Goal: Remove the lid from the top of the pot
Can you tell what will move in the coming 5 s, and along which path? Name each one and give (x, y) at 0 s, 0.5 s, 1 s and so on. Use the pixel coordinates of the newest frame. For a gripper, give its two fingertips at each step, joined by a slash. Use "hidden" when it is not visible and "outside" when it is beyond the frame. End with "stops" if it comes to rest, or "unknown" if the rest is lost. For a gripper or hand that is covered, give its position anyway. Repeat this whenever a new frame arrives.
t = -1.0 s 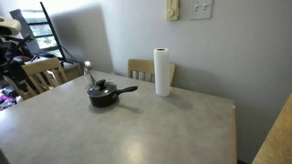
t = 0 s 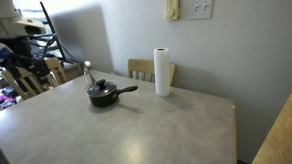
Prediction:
gripper: (44, 83)/(20, 78) (68, 76)/(49, 73) (79, 78)/(63, 75) (80, 78)/(64, 75) (92, 81)/(77, 78) (100, 80)/(87, 78) (101, 82)/(91, 79) (101, 81)/(92, 79) (102, 85)/(93, 82) (105, 86)/(95, 83) (107, 86)/(98, 83)

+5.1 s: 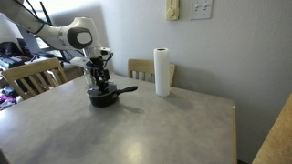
glass lid with black knob: (102, 88) (102, 89) (101, 88) (99, 85) (98, 81) (105, 90) (120, 106) (127, 123) (133, 137) (136, 138) (136, 138)
gripper: (107, 86)/(99, 84) (105, 86)/(101, 85) (104, 87)/(101, 85) (103, 82)/(99, 81) (101, 77)/(97, 76) (109, 85)/(104, 84) (126, 100)/(118, 100) (134, 114)/(126, 113) (138, 131)/(130, 130) (142, 132)/(133, 131) (149, 129)/(129, 127)

